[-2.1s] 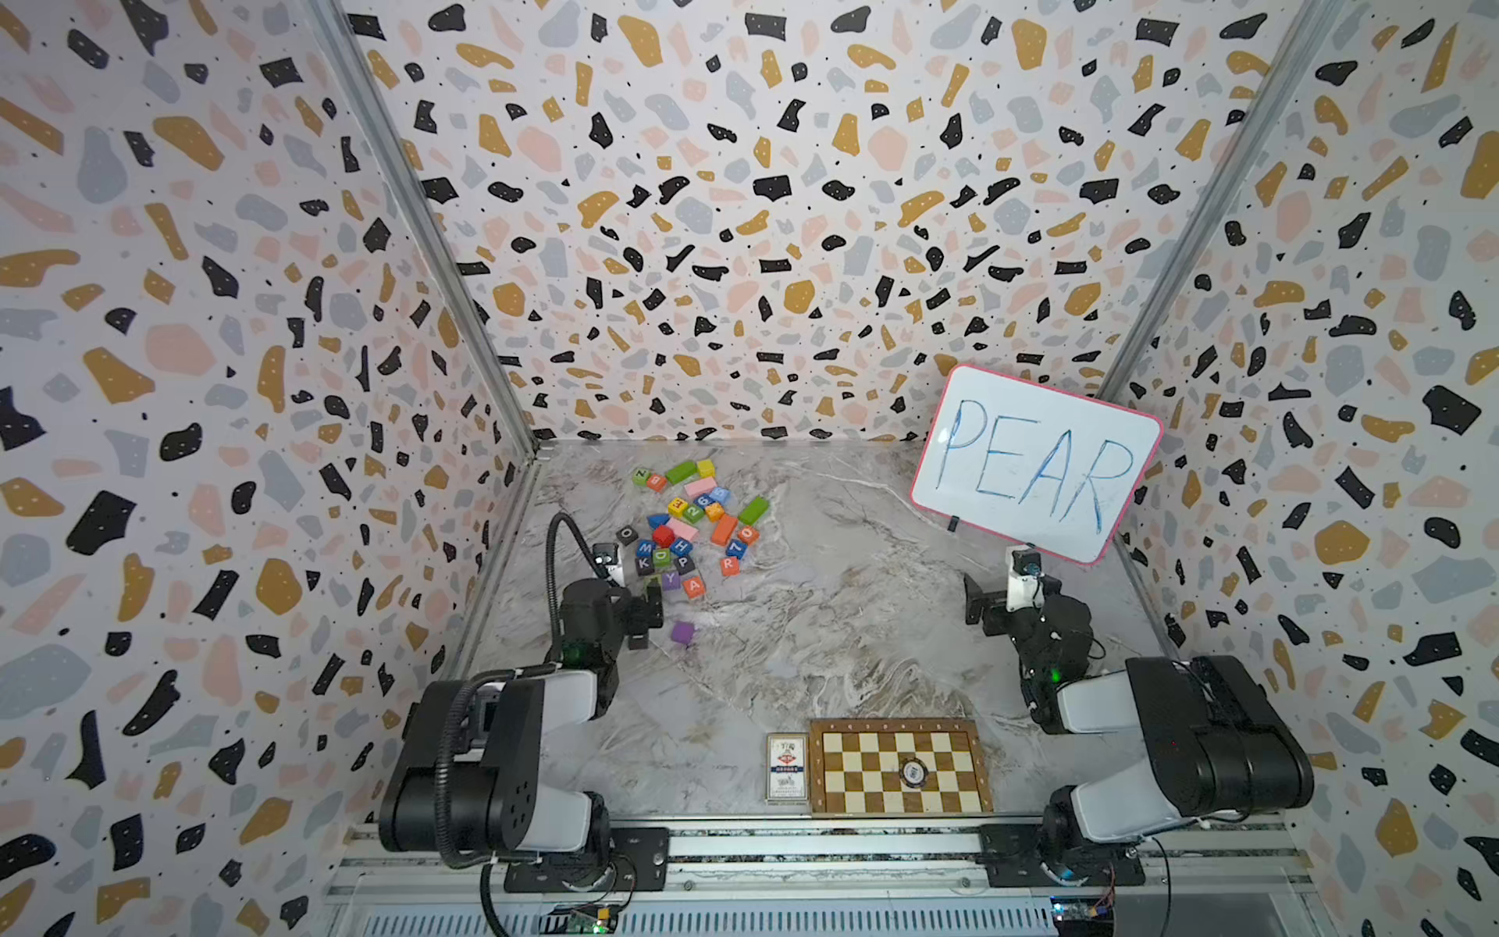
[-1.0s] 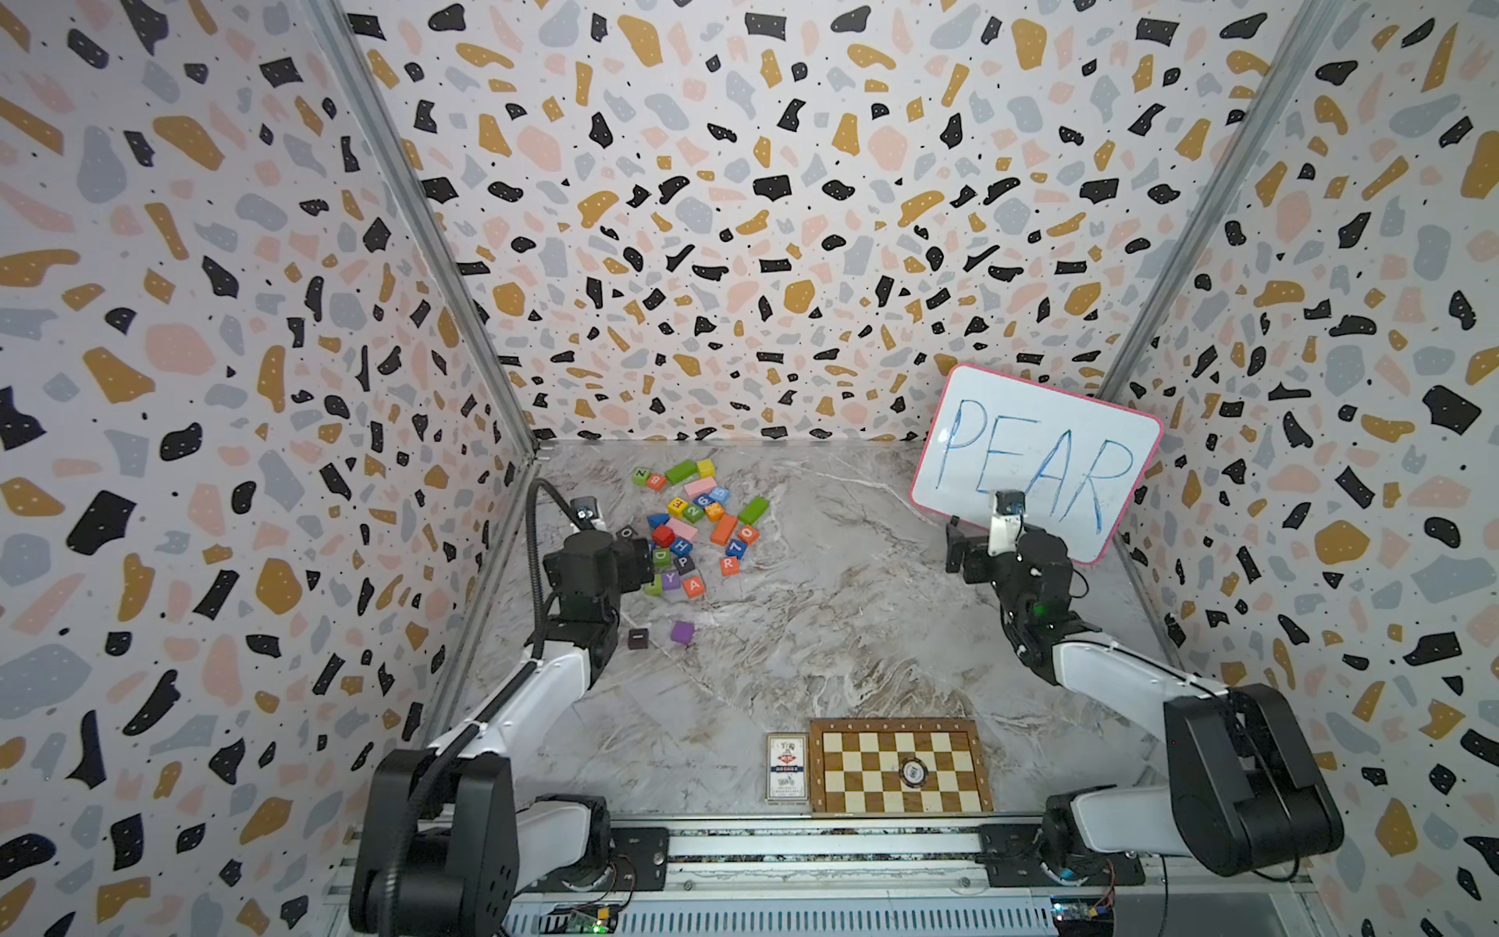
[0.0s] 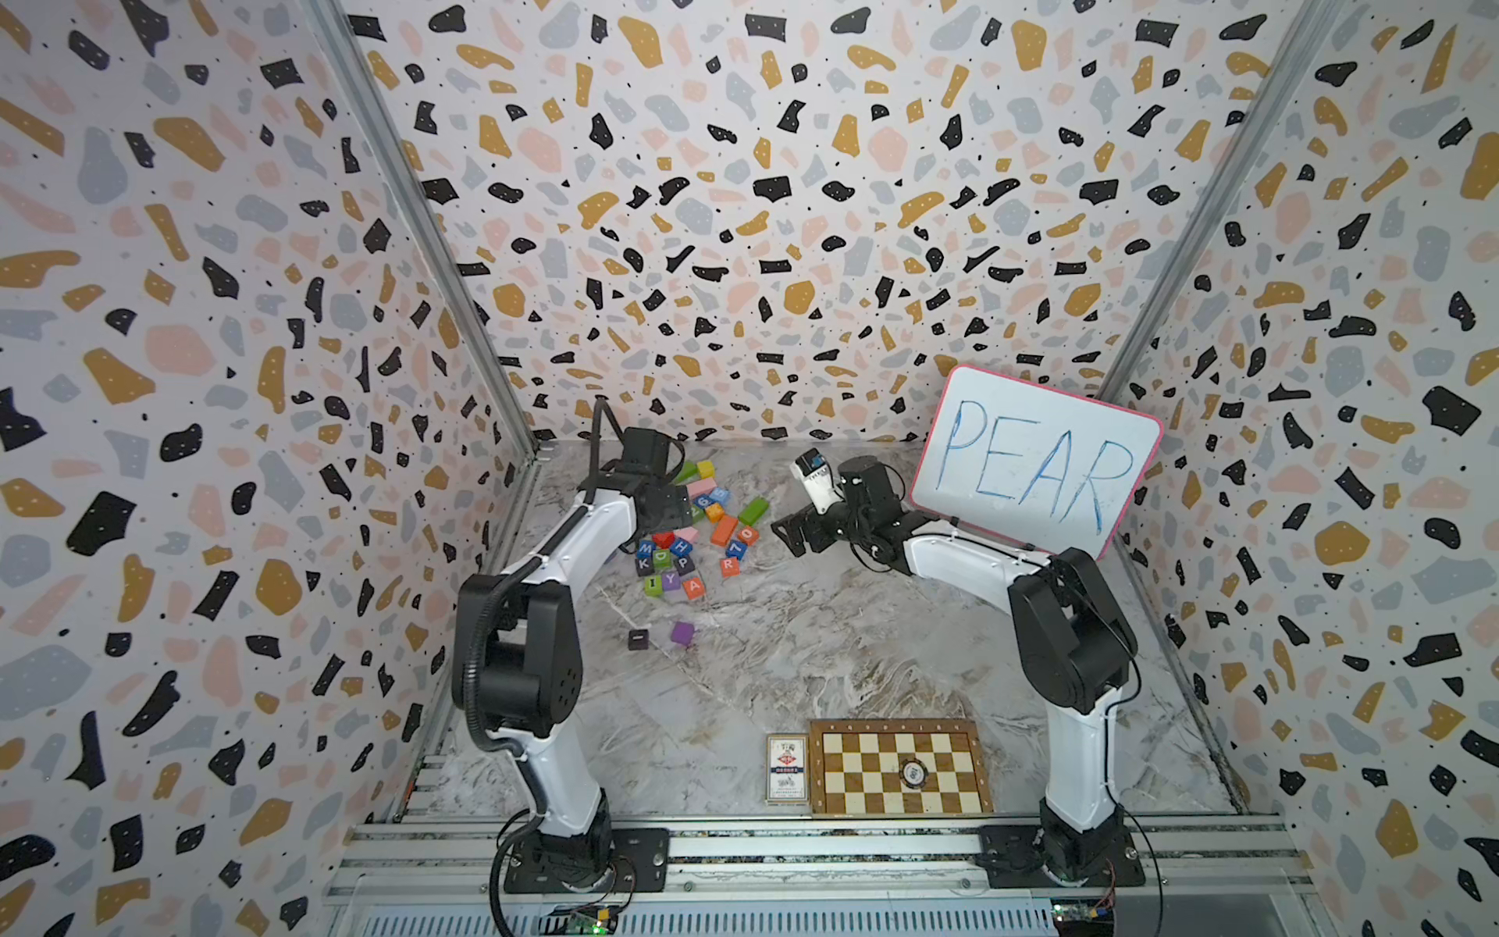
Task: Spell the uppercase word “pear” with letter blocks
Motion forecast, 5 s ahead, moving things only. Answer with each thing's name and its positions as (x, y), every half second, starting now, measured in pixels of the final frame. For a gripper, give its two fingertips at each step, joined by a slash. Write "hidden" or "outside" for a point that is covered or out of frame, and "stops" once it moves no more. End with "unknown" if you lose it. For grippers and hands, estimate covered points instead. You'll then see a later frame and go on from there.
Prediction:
robot's left gripper: (627, 523)/(679, 513) (655, 526)/(695, 521) (667, 554)/(696, 546) (673, 561)/(697, 554) (675, 567)/(694, 562) (676, 566)/(691, 562) (685, 539)/(700, 535) (767, 592)/(783, 590) (795, 604)/(810, 602) (814, 592)/(829, 591) (819, 584)/(834, 583)
robot's right gripper: (774, 526)/(814, 500) (778, 537)/(813, 509) (777, 539)/(810, 512) (778, 547)/(810, 520) (778, 551)/(809, 524) (778, 548)/(811, 524) (794, 546)/(834, 528) (861, 606)/(908, 595) (870, 613)/(918, 607) stops

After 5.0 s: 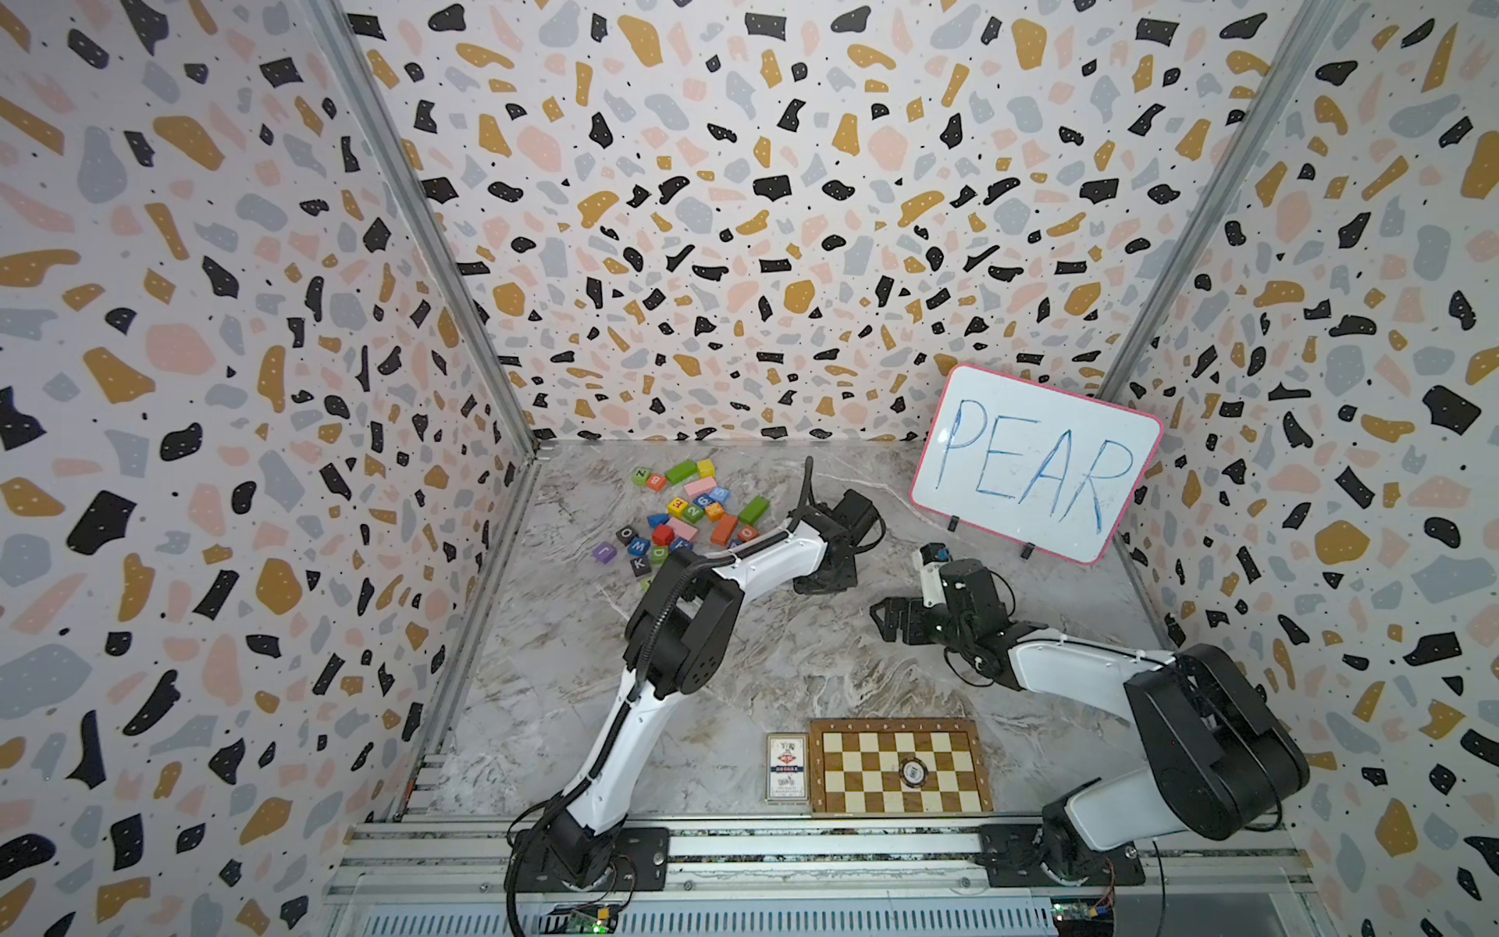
robot's left gripper: (819, 584)/(834, 583) (832, 578)/(846, 577) (844, 582)/(868, 581) (845, 584)/(873, 581) (853, 588)/(877, 585) (842, 583)/(871, 581) (758, 572)/(796, 568) (690, 561)/(734, 553) (649, 508)/(690, 503) (662, 489)/(696, 491) (664, 497)/(693, 501)
robot's right gripper: (873, 611)/(920, 610) (878, 613)/(925, 614) (888, 609)/(935, 613) (890, 608)/(937, 612) (892, 606)/(939, 611) (892, 602)/(940, 607) (832, 590)/(880, 579) (795, 568)/(839, 550) (756, 542)/(794, 517) (740, 549)/(773, 519) (743, 556)/(776, 526)

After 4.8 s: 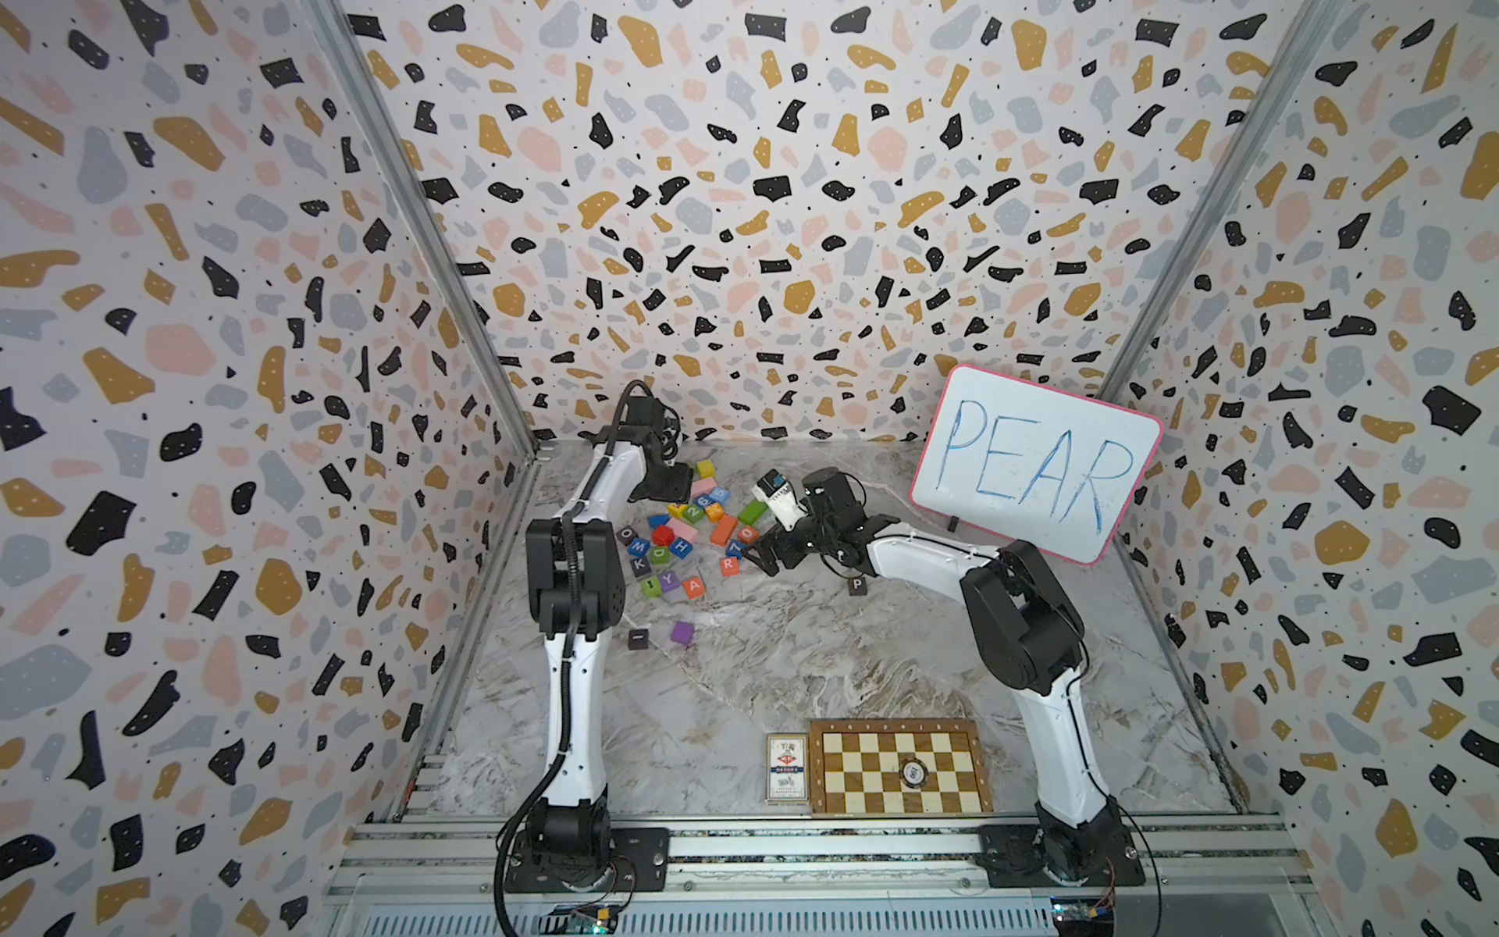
yellow E letter block: (677, 508) (677, 508) (677, 508) hidden hidden hidden hidden hidden hidden hidden (815, 656)
robot's left gripper: (663, 493)/(694, 496) (668, 496)/(694, 501) (669, 501)/(692, 505) (674, 506)/(694, 509) (676, 507)/(691, 509) (682, 500)/(696, 502) (776, 575)/(790, 581) (803, 644)/(817, 651) (812, 660)/(827, 669) (798, 659)/(825, 675) (774, 657)/(802, 672)
robot's right gripper: (741, 552)/(775, 522) (744, 559)/(777, 529) (745, 561)/(778, 530) (748, 569)/(781, 539) (751, 572)/(784, 542) (761, 552)/(799, 523) (835, 648)/(879, 624) (853, 666)/(899, 643) (853, 662)/(898, 640) (853, 662)/(898, 641) (842, 664)/(886, 639)

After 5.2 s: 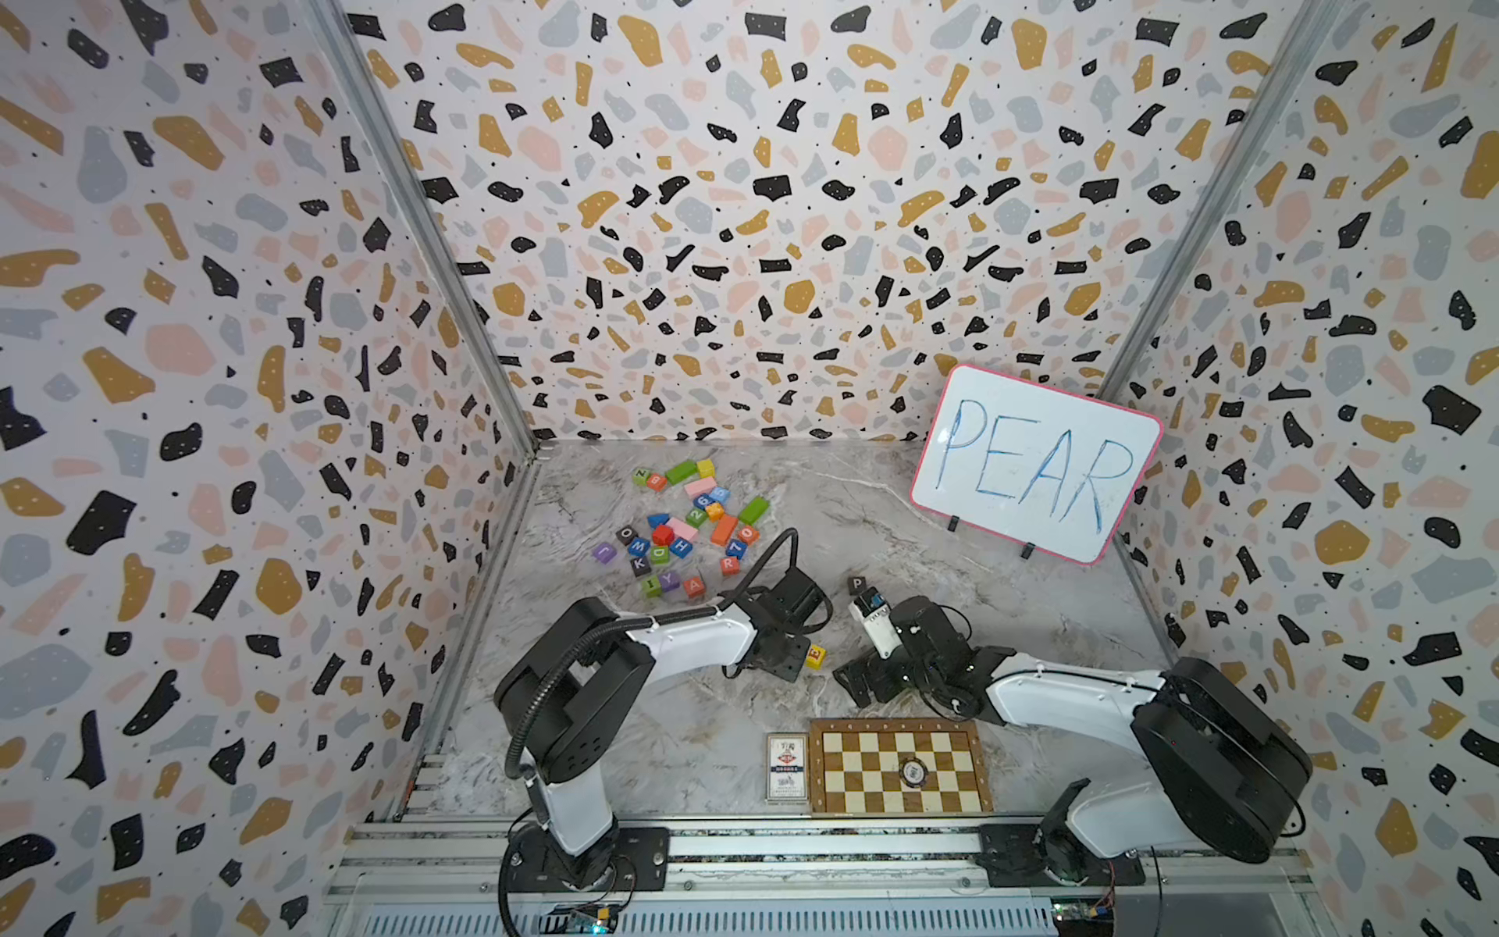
robot's left gripper: (767, 650)/(795, 663) (725, 664)/(775, 665) (709, 672)/(767, 668) (710, 671)/(768, 668) (765, 621)/(819, 616) (784, 608)/(833, 601) (776, 619)/(825, 611) stops
robot's right gripper: (837, 675)/(880, 645) (812, 662)/(840, 630) (804, 657)/(822, 635) (809, 657)/(820, 644) (884, 581)/(900, 577) (883, 586)/(898, 585) (873, 584)/(888, 583) stops

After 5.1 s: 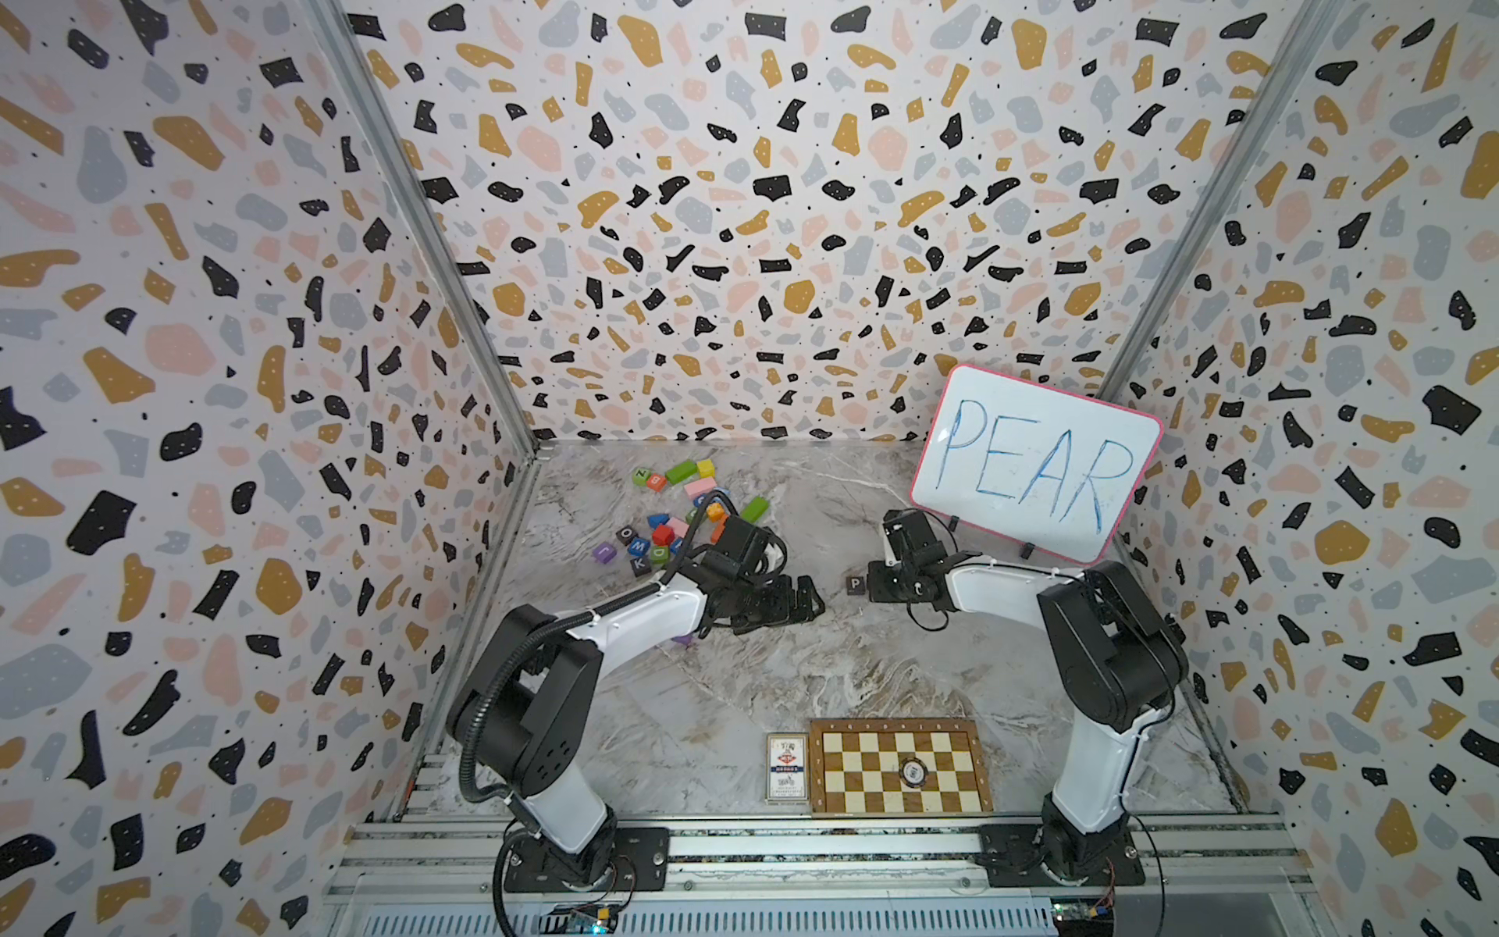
robot's left gripper: (773, 618)/(822, 608) (773, 620)/(821, 610) (772, 621)/(820, 611) (772, 621)/(820, 611) (773, 619)/(821, 608) (754, 611)/(804, 602) (709, 592)/(760, 579) (684, 588)/(730, 573) (673, 581)/(712, 567) stops
robot's right gripper: (868, 583)/(886, 583) (869, 580)/(886, 581) (869, 582)/(886, 583) (867, 582)/(887, 583) (865, 580)/(887, 582) (855, 581)/(887, 575) (823, 589)/(871, 567) (812, 584)/(858, 559) stops

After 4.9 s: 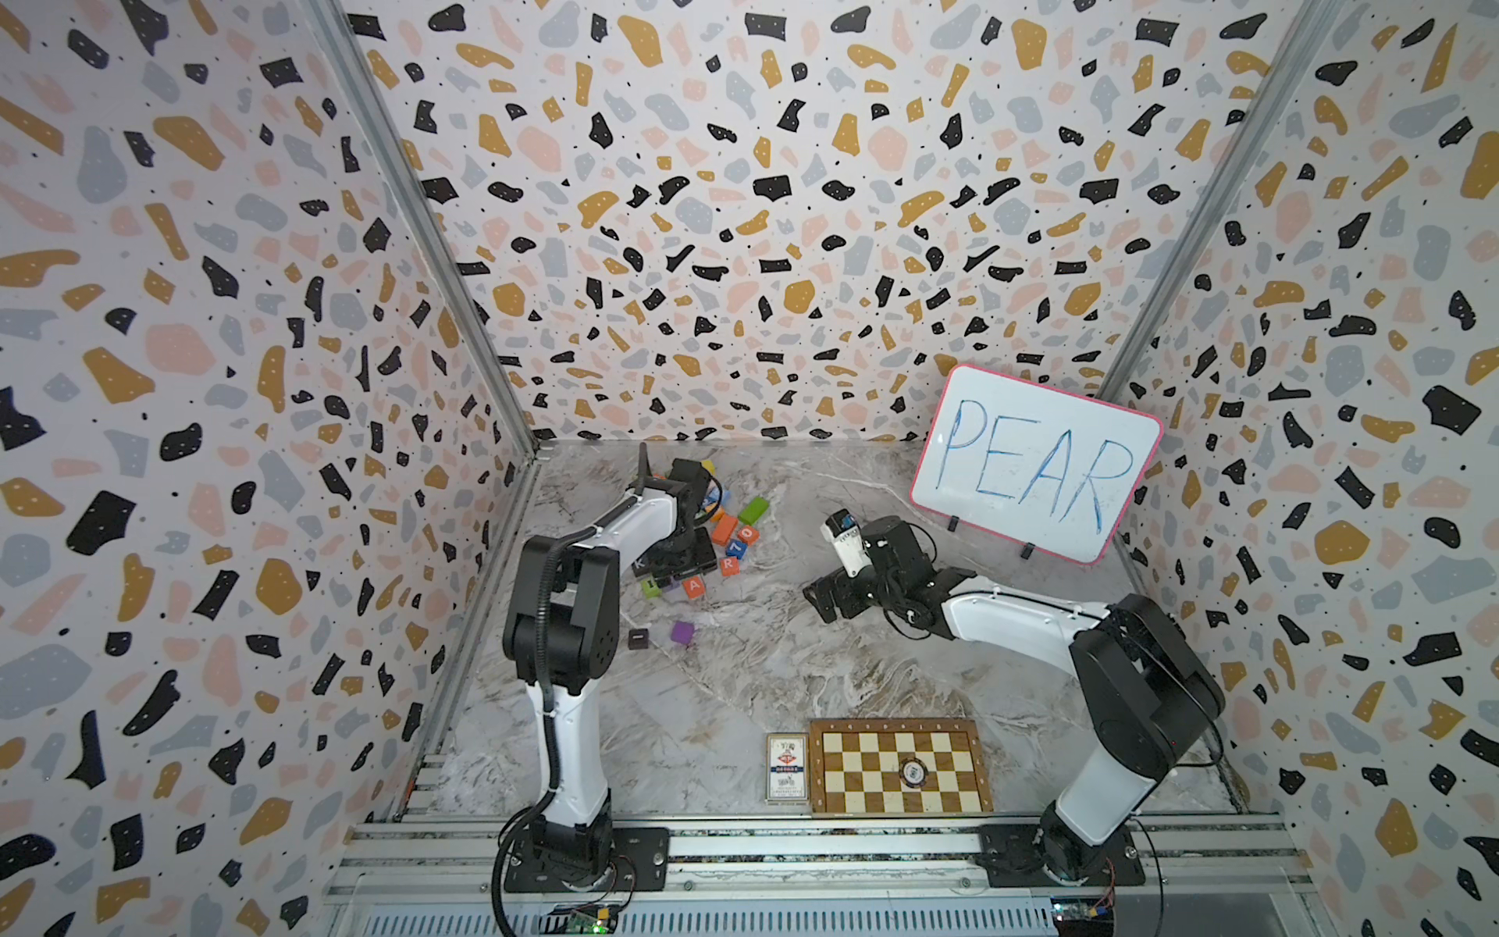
orange A letter block: (693, 586) (693, 586) (692, 586) (691, 585) (698, 583) (753, 579) (844, 582) hidden hidden hidden hidden
robot's left gripper: (674, 584)/(704, 574) (678, 589)/(703, 583) (682, 589)/(702, 584) (682, 593)/(702, 587) (687, 592)/(701, 588) (738, 581)/(752, 578) (858, 579)/(873, 579) (904, 582)/(919, 581) stops
robot's right gripper: (805, 592)/(849, 567) (806, 591)/(850, 567) (807, 591)/(850, 567) (808, 591)/(851, 568) (809, 590)/(853, 567) (887, 585)/(937, 579) (931, 601)/(981, 612) (943, 606)/(993, 622) stops

